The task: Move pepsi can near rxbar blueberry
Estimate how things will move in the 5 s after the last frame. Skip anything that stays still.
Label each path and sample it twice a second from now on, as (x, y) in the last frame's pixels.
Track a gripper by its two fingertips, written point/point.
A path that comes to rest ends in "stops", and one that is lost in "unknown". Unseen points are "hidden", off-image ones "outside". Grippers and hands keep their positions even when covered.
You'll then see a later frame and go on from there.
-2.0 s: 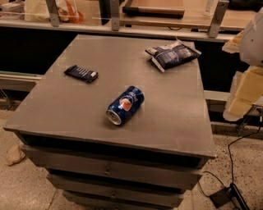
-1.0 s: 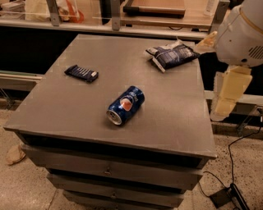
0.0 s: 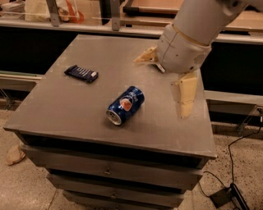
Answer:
blue Pepsi can: (125, 105) (125, 105) (125, 105) (125, 105) (125, 105) (125, 105) (125, 105) (124, 100) (118, 82) (110, 62) (97, 42)
robot gripper with yellow fingers: (134, 62)/(183, 117) (113, 76)/(167, 125) (93, 89)/(151, 132) (87, 92)/(146, 129) (87, 90)/(144, 124) (92, 92)/(140, 121) (106, 103)/(133, 119) (106, 97)/(131, 113) (102, 75)/(122, 95) (97, 51)/(109, 73) (89, 27)/(93, 52)

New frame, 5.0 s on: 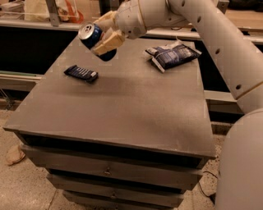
blue Pepsi can: (97, 42) (95, 34) (95, 31) (95, 36) (95, 48) (96, 53) (106, 43) (108, 37) (103, 34) (101, 39) (98, 43)
robot gripper with yellow fingers: (89, 27)/(93, 52) (88, 18)/(88, 42) (88, 16)/(87, 39) (88, 20)/(86, 44) (89, 32)/(85, 57) (94, 37)/(86, 60) (108, 28)/(97, 49) (111, 24)/(97, 43) (107, 21)/(92, 37) (104, 26)/(89, 41) (101, 31)/(86, 44)

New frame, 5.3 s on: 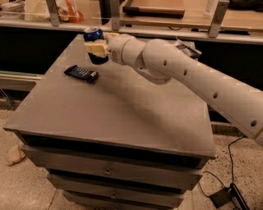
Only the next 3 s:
blue Pepsi can: (96, 46) (99, 48) (100, 51) (101, 54) (101, 55) (104, 55) (104, 57)
robot gripper with yellow fingers: (99, 34)/(85, 46) (101, 37)/(87, 49) (103, 40)/(89, 52) (105, 42)/(89, 55) (105, 43)/(90, 57) (108, 42)/(92, 55) (119, 40)/(85, 61)

